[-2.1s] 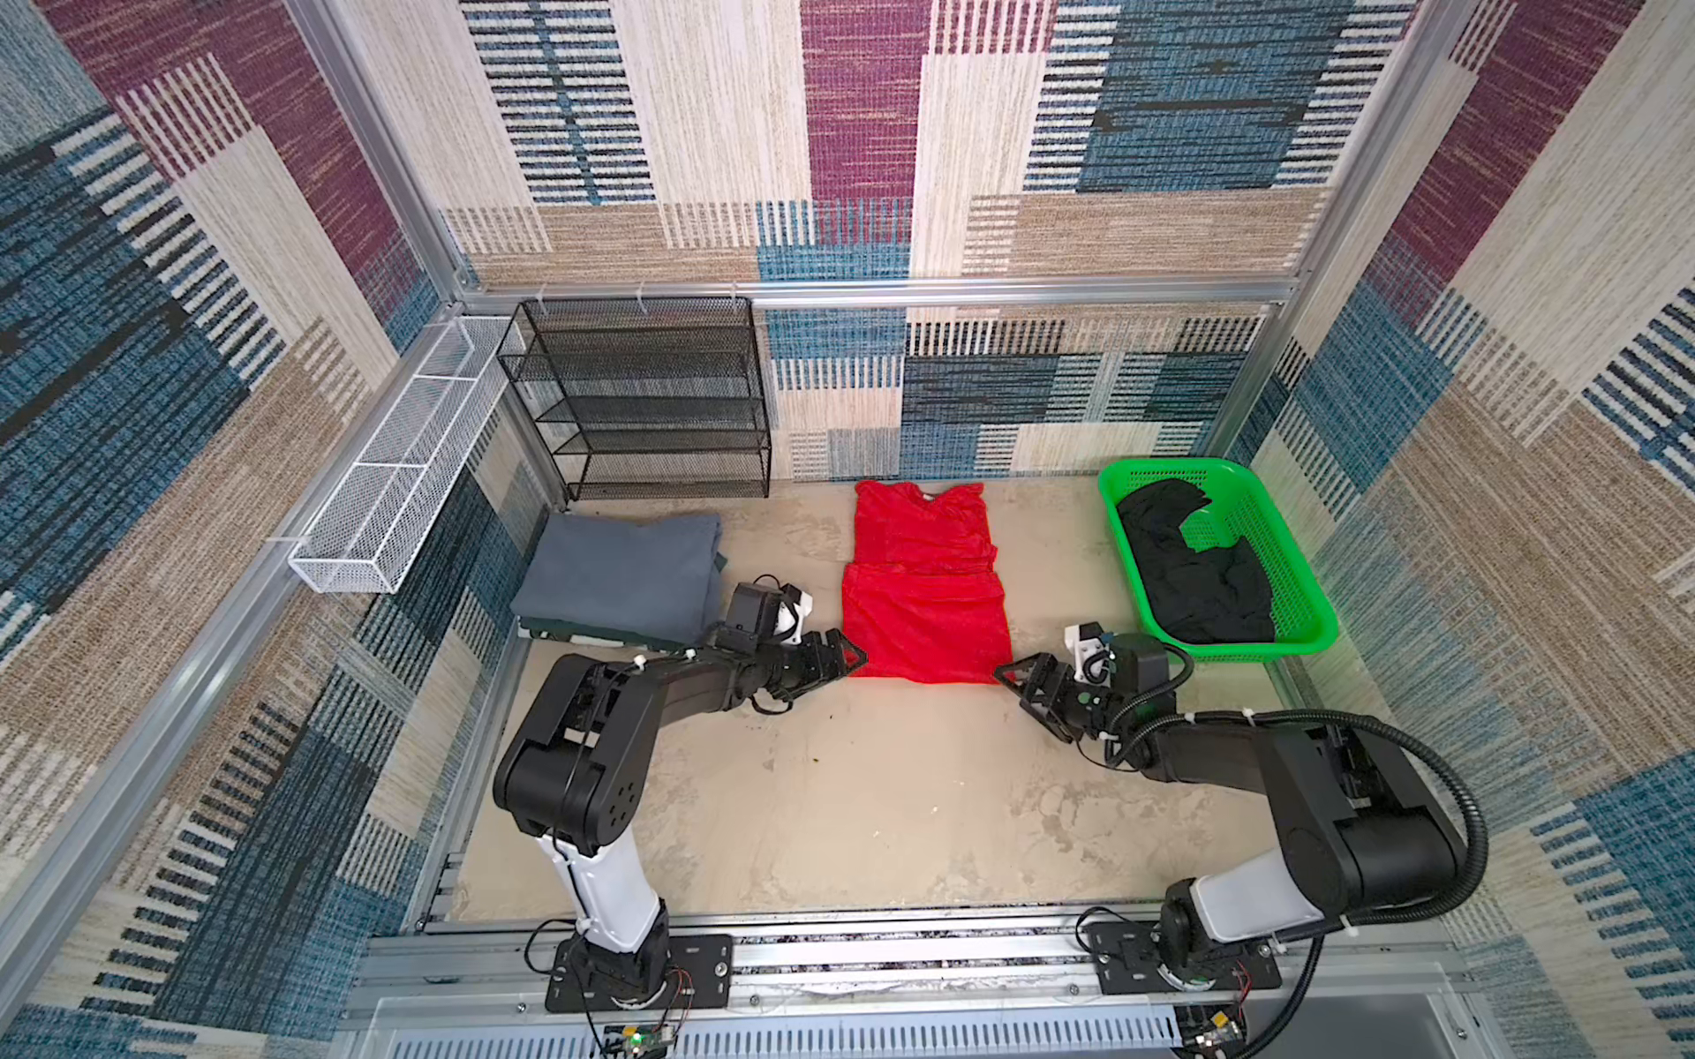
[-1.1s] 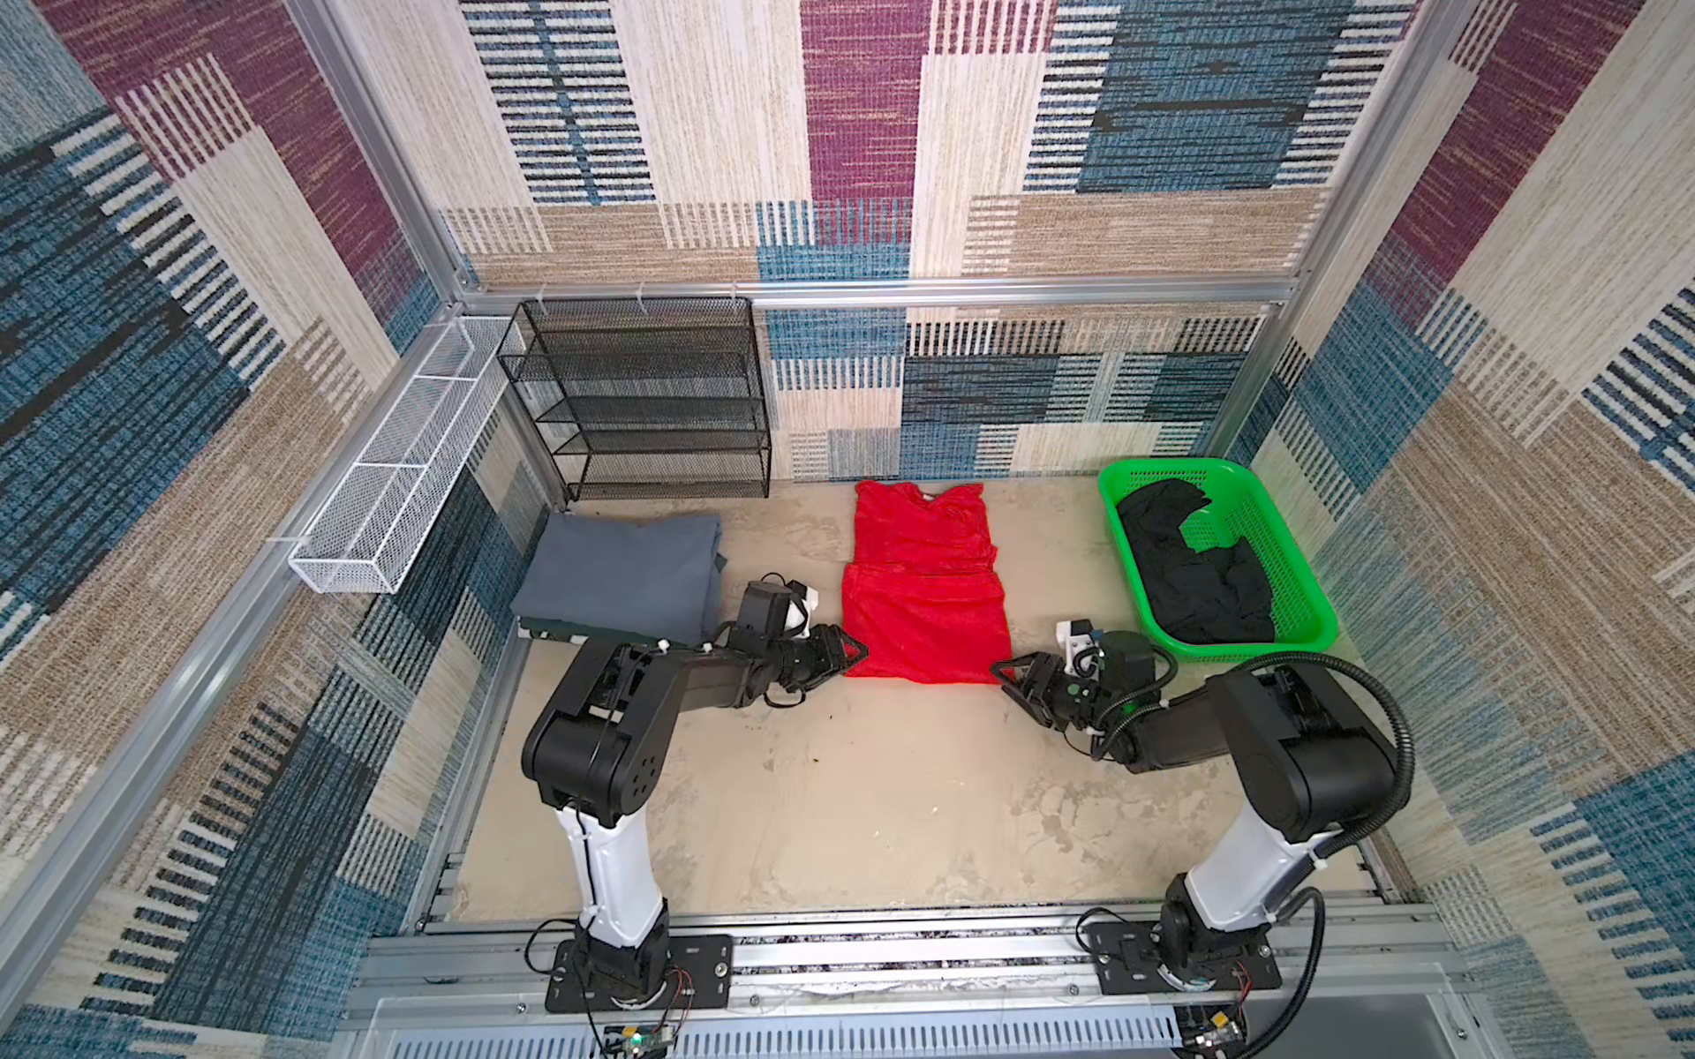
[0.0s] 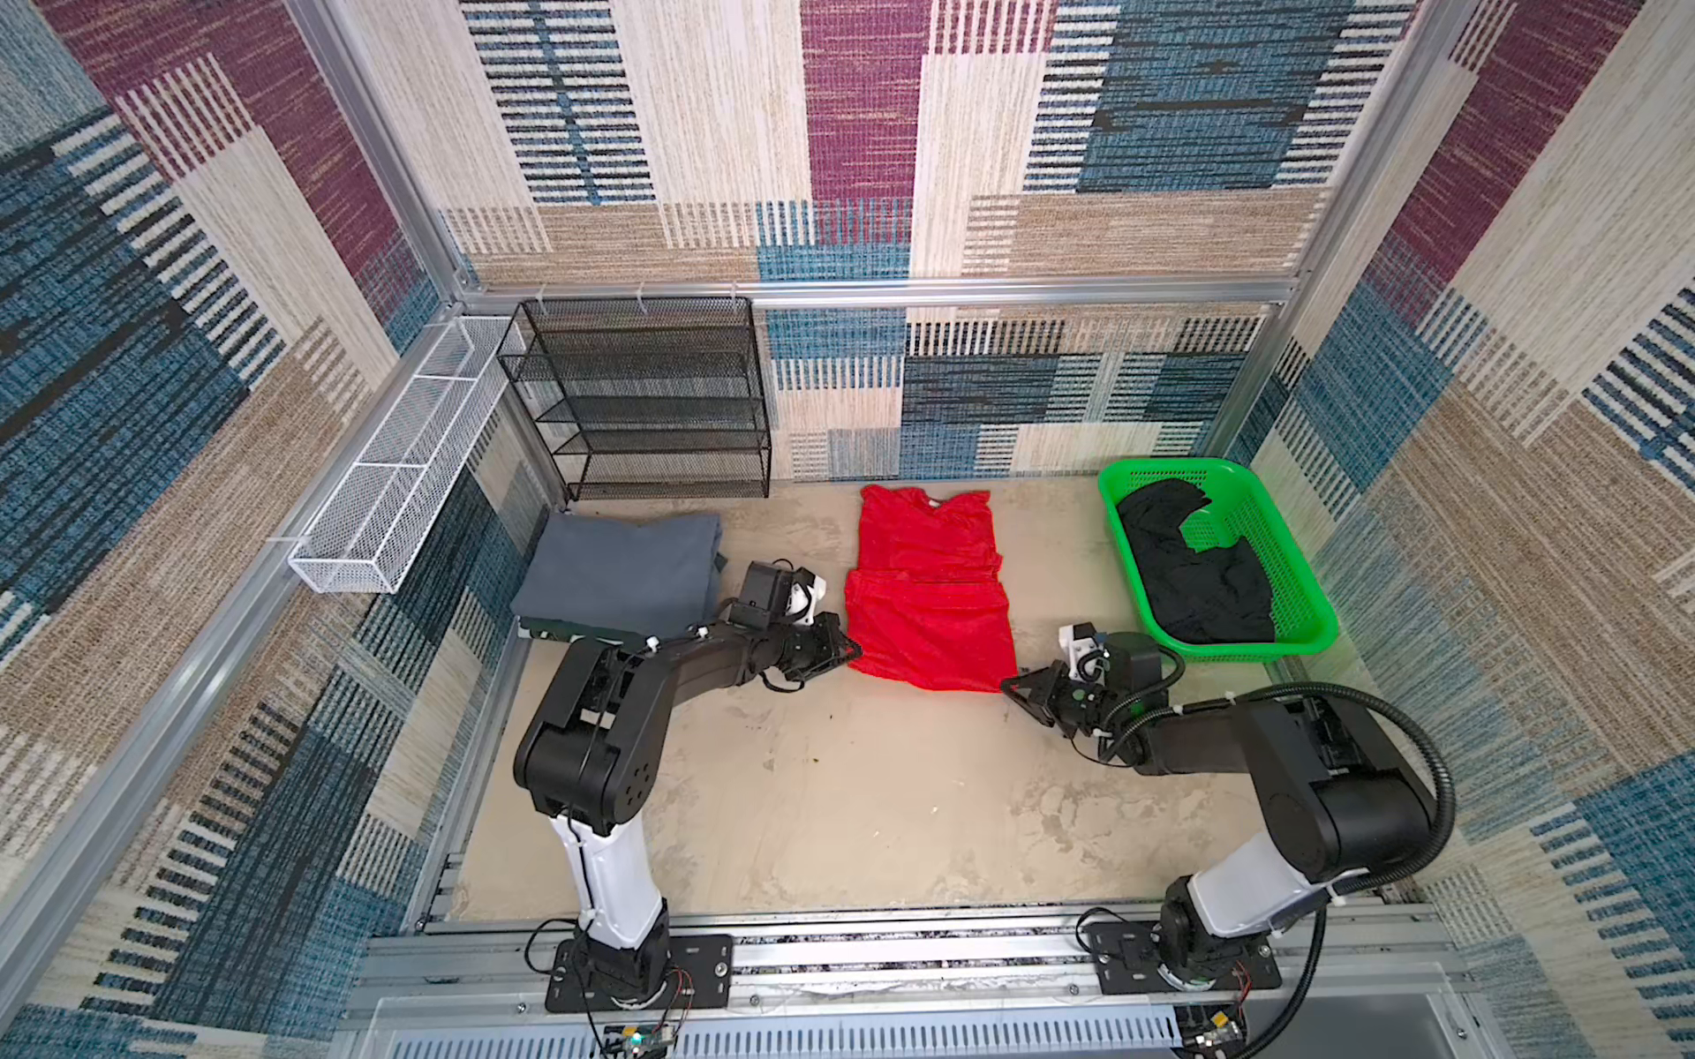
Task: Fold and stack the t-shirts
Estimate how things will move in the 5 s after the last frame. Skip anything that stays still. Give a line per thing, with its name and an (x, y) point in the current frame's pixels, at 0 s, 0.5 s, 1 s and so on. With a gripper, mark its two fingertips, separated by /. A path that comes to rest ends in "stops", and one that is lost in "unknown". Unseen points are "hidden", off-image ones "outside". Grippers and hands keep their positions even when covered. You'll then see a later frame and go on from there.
red t-shirt: (930, 593) (938, 598) (943, 620) (941, 641) (939, 645) (943, 638) (942, 632) (932, 620) stops
left gripper: (861, 651)/(855, 657) (871, 638)/(866, 643) (879, 654)/(877, 662) (883, 675)/(878, 683) (884, 656)/(879, 664) (882, 609)/(877, 617) (881, 575)/(876, 582) (871, 511)/(829, 544) (869, 557)/(831, 576) (876, 612)/(848, 623) (873, 604)/(857, 609)
right gripper: (1001, 683)/(1006, 691) (1017, 657)/(1022, 665) (1033, 670)/(1035, 678) (1030, 674)/(1033, 682) (1023, 651)/(1026, 659) (1017, 604)/(1022, 612) (1013, 568)/(1021, 578) (999, 513)/(1036, 549) (1015, 545)/(1049, 572) (1032, 563)/(1059, 598) (1038, 581)/(1065, 618)

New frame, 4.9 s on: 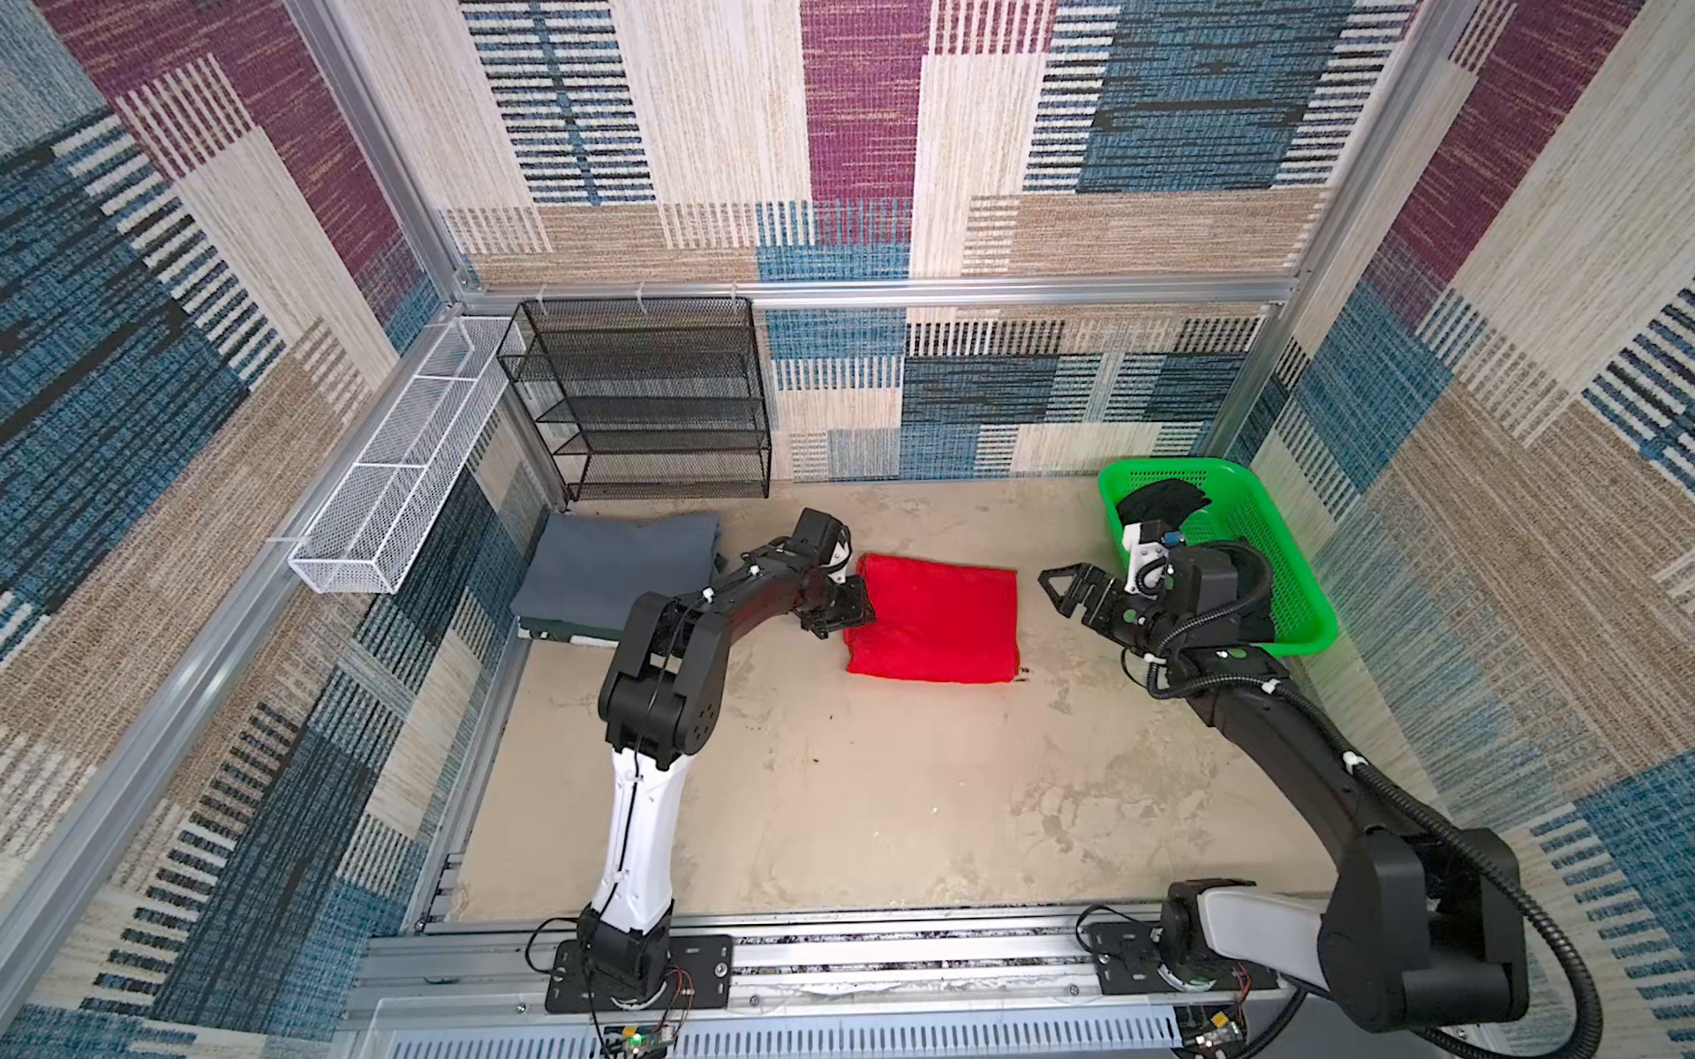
red t-shirt: (932, 620) (922, 606) (866, 582) (788, 571) (723, 545) (691, 532) (657, 522) (634, 548) stops
left gripper: (874, 614)/(858, 620) (869, 575)/(855, 580) (833, 539)/(818, 545) (771, 522)/(753, 527) (718, 508)/(699, 514) (683, 492)/(665, 498) (636, 490)/(617, 495) (598, 517)/(577, 522) (604, 535)/(577, 543) (648, 571)/(611, 592) (702, 637)/(668, 658)
right gripper: (1038, 575)/(1065, 612) (1038, 598)/(1065, 635) (1036, 618)/(1063, 657) (1031, 631)/(1058, 668) (1028, 633)/(1057, 670) (1028, 633)/(1057, 667) (1025, 630)/(1051, 665) (1025, 627)/(1053, 664) (1025, 625)/(1057, 661) (1032, 622)/(1061, 659) (1064, 611)/(1079, 659)

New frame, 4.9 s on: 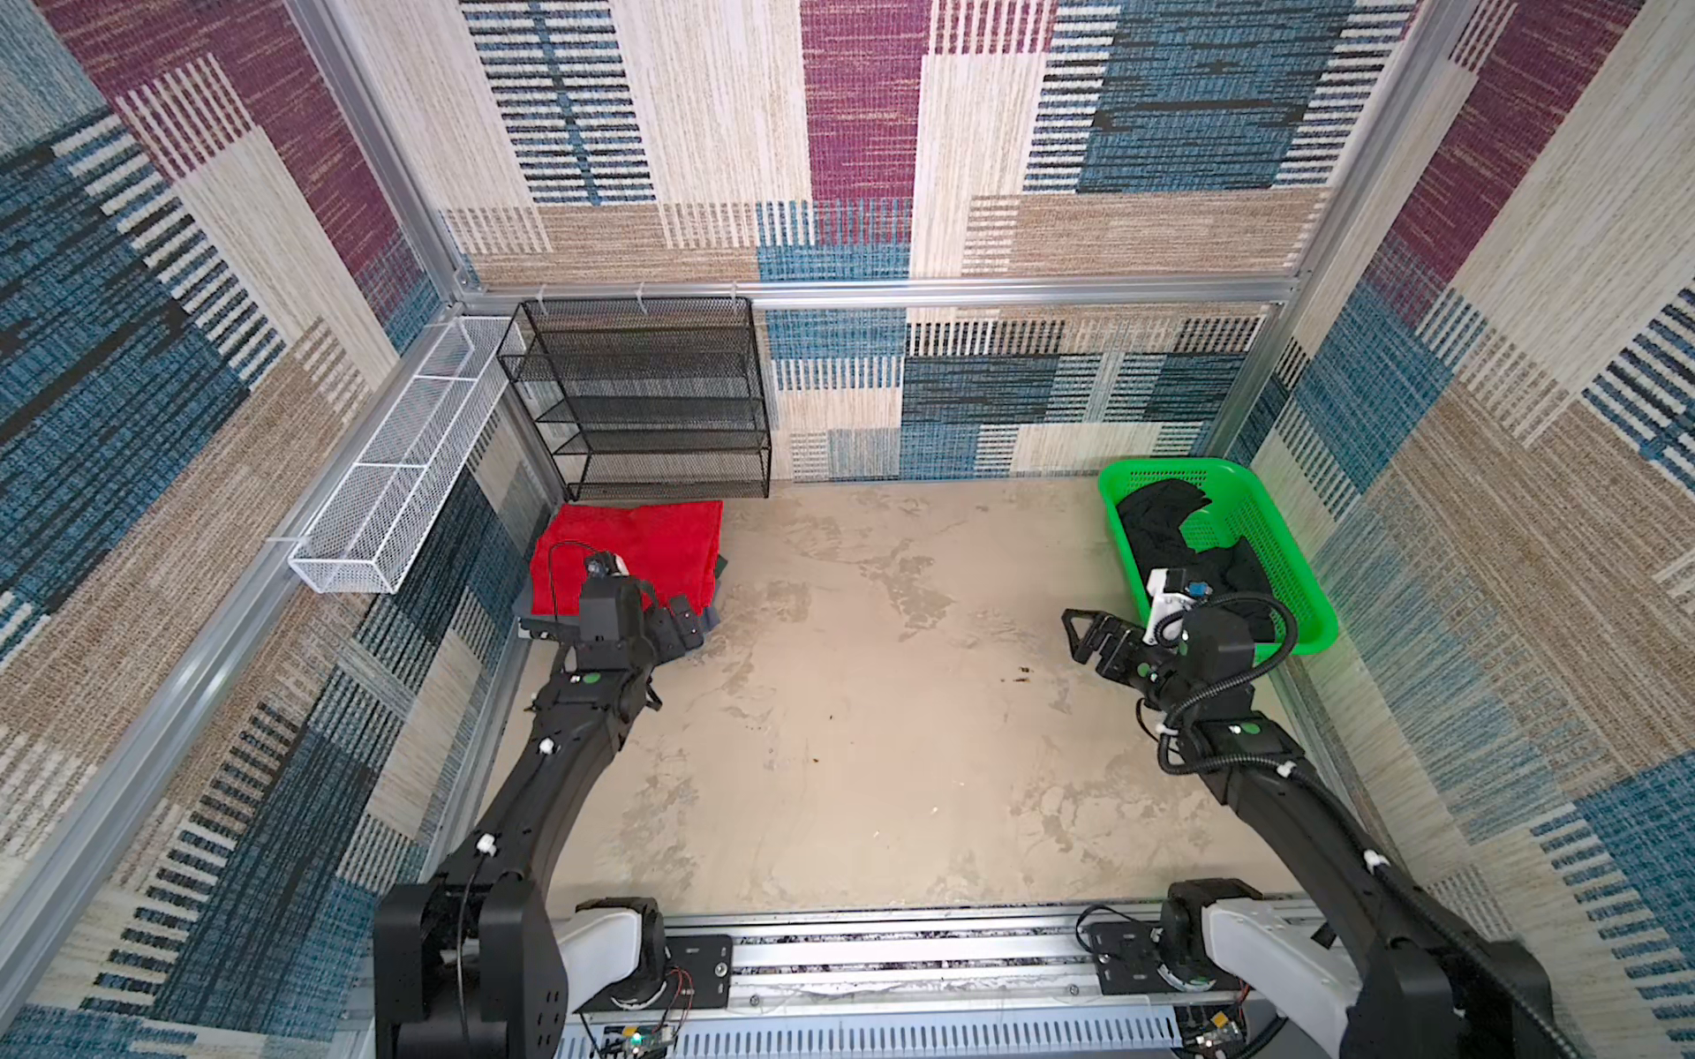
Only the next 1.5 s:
left gripper: (702, 635)/(667, 657) (704, 648)/(671, 667) (705, 661)/(675, 678) (707, 672)/(678, 688)
right gripper: (1062, 612)/(1078, 659) (1077, 611)/(1083, 659) (1093, 610)/(1089, 659) (1107, 609)/(1094, 659)

